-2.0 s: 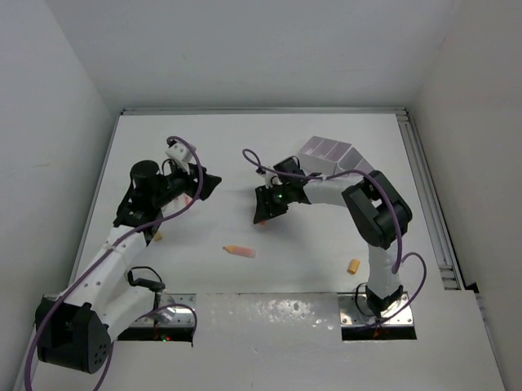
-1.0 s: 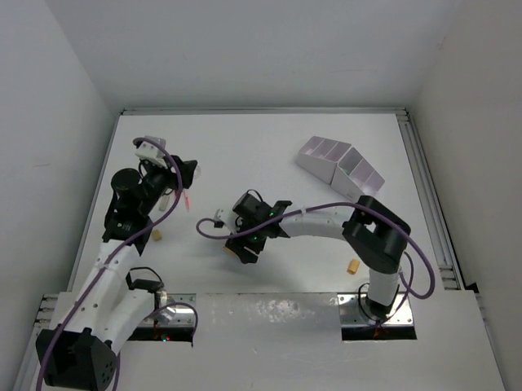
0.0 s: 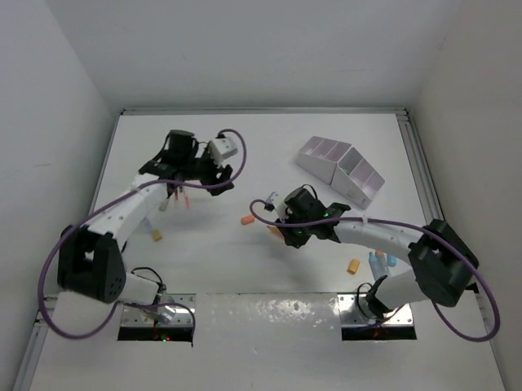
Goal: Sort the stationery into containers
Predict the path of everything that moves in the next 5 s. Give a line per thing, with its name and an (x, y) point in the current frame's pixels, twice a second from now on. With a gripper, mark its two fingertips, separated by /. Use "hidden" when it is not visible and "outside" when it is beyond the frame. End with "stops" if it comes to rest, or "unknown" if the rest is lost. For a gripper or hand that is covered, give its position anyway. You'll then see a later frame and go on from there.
orange highlighter body: (281, 235) (301, 231) (310, 231) (300, 221) (280, 201) (257, 193) (249, 199) (249, 202) stops
orange highlighter cap: (248, 220) (248, 220) hidden hidden (230, 173) (229, 175) (229, 176) (229, 179) (228, 182) (230, 185) (232, 188)
robot's left gripper: (225, 172)/(234, 186) (249, 205)/(253, 226) (247, 207)/(250, 220) (244, 212)/(245, 218) (236, 177)/(236, 182) (235, 178)/(235, 180) (234, 178)/(235, 180) (236, 185)/(236, 186) (236, 186)/(236, 187) (237, 188)/(237, 189) (239, 192)/(240, 193)
robot's right gripper: (287, 242)/(290, 238) (310, 237)/(314, 234) (313, 239)/(318, 236) (309, 233)/(313, 231) (286, 211)/(290, 208) (260, 203)/(263, 200) (255, 207)/(258, 205) (255, 211)/(257, 208) stops

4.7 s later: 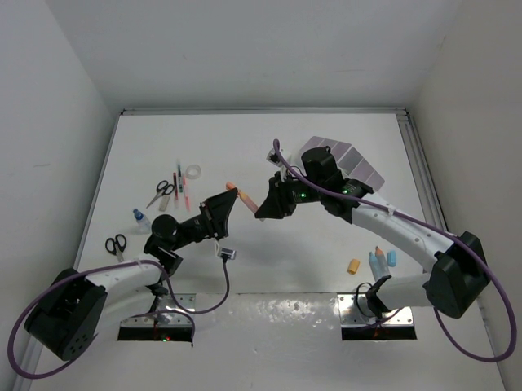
orange highlighter body: (251, 204) (250, 203) (248, 197) (238, 198) (235, 202) (234, 208) (233, 213) (233, 212) (234, 207) (241, 190) (251, 171)
orange highlighter cap: (232, 189) (231, 187) (229, 183) (230, 177) (233, 181) (237, 187) (239, 194) (238, 193) (240, 189) (246, 172) (257, 155)
robot's left gripper: (238, 191)/(239, 193) (240, 193)/(241, 193) (237, 190)/(237, 190) (236, 185)/(236, 185) (234, 190)/(235, 190) (238, 195)/(238, 196) (238, 202)/(237, 203) (236, 202)/(236, 203) (236, 201)/(235, 202) (238, 205)/(237, 209) (237, 163)/(242, 181)
robot's right gripper: (256, 213)/(259, 210) (254, 214)/(256, 211) (254, 202)/(256, 201) (240, 205)/(241, 204) (238, 209)/(239, 208) (231, 214)/(232, 214) (229, 219)/(231, 219) (229, 211)/(230, 211) (229, 210)/(230, 210) (236, 185)/(238, 184) (245, 174)/(249, 172)

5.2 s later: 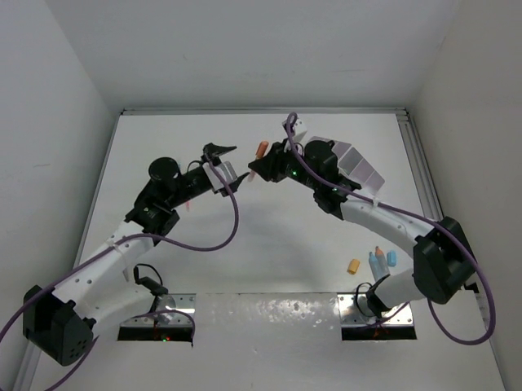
orange highlighter body: (255, 165) (254, 169) (254, 169) (254, 166) (254, 160) (248, 158) (241, 160) (241, 169) (244, 176) (247, 179) (248, 181)
orange highlighter cap: (262, 149) (259, 153) (261, 154) (261, 152) (258, 144) (250, 143) (242, 144) (242, 154) (245, 161) (248, 165) (249, 165)
robot's left gripper: (238, 149)/(250, 172) (245, 170)/(257, 187) (252, 174)/(256, 180) (254, 172)/(256, 176) (254, 166)/(257, 169) (251, 160)/(254, 163) (243, 161)/(246, 165) (244, 175)/(247, 180) (247, 180)/(249, 185) (250, 185)/(252, 190) (251, 186)/(252, 191)
robot's right gripper: (250, 163)/(255, 161) (248, 168)/(254, 165) (247, 169)/(252, 167) (249, 166)/(254, 165) (248, 159)/(253, 157) (239, 155)/(254, 149) (242, 170)/(264, 150) (263, 161)/(267, 150) (251, 173)/(254, 150) (244, 169)/(246, 149) (245, 166)/(246, 154)

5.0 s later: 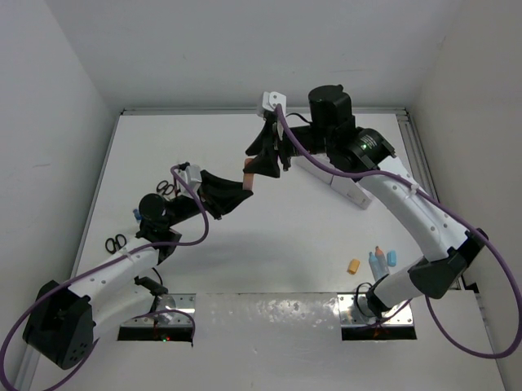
orange highlighter body: (248, 181) (249, 179) (252, 177) (251, 176) (251, 176) (251, 177) (252, 182) (252, 183) (248, 173) (239, 157) (245, 163)
orange highlighter cap: (249, 165) (249, 164) (252, 162) (250, 163) (248, 165) (247, 167) (249, 170) (248, 170) (240, 160) (227, 146) (237, 152)
robot's left gripper: (251, 186)/(252, 191) (253, 184)/(254, 188) (255, 179)/(255, 184) (257, 185)/(257, 189) (255, 178)/(256, 183) (254, 176)/(254, 181) (254, 179)/(254, 184) (253, 179)/(254, 183) (241, 151)/(243, 156) (235, 146)/(237, 152) (249, 160)/(250, 166)
robot's right gripper: (245, 167)/(246, 152) (245, 165)/(245, 160) (247, 164)/(247, 158) (249, 174)/(249, 168) (244, 172)/(244, 166) (242, 171)/(242, 165) (243, 177)/(243, 171) (243, 178)/(243, 172) (247, 204)/(247, 195) (259, 203)/(261, 188) (259, 165)/(264, 141)

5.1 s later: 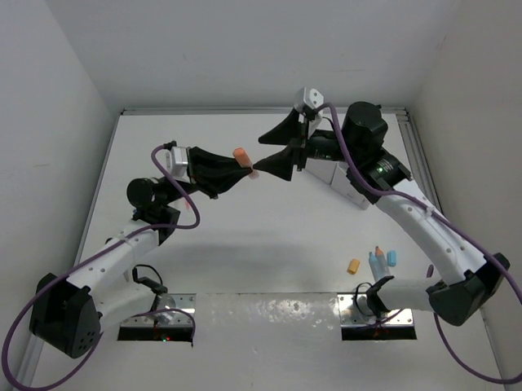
orange highlighter body: (248, 165) (250, 165) (250, 166) (251, 170) (252, 172) (251, 171) (266, 158) hidden hidden (350, 178) (343, 190)
orange highlighter cap: (241, 155) (241, 153) (241, 152) (244, 156) (245, 157) (246, 155) (263, 142) hidden hidden hidden hidden
robot's left gripper: (250, 162)/(251, 167) (252, 162)/(253, 167) (252, 161)/(253, 167) (252, 166)/(254, 171) (253, 167)/(254, 172) (248, 158)/(253, 170) (244, 150)/(255, 176) (242, 153)/(257, 183) stops
robot's right gripper: (254, 163)/(258, 140) (237, 160)/(238, 152) (237, 159)/(237, 154) (241, 165)/(242, 159) (243, 164)/(243, 161) (242, 163)/(243, 159) (250, 154)/(252, 150) (323, 127)/(328, 127) (363, 141)/(368, 143) (355, 163)/(359, 164) (347, 178)/(351, 179)

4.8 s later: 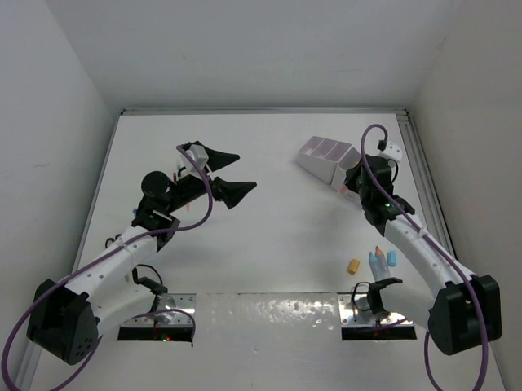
orange highlighter body: (346, 186) (335, 199) (334, 204) (348, 165) hidden hidden (343, 168) stops
orange highlighter cap: hidden hidden (341, 188) hidden hidden hidden (344, 164) stops
robot's left gripper: (239, 156)/(256, 182) (240, 156)/(256, 182) (240, 156)/(257, 183) (239, 156)/(256, 183) (234, 155)/(253, 181) (232, 154)/(250, 179) (231, 154)/(250, 178) (230, 155)/(249, 179) (227, 161)/(247, 185) (223, 166)/(243, 189) (221, 179)/(238, 189)
robot's right gripper: (350, 172)/(353, 174) (339, 185)/(343, 186) (336, 192)/(340, 194) (354, 149)/(358, 151) (365, 142)/(369, 145) (358, 147)/(362, 149) (351, 140)/(363, 146) (353, 154)/(356, 155) (347, 253)/(362, 262) (351, 266)/(353, 267) (304, 213)/(308, 211)

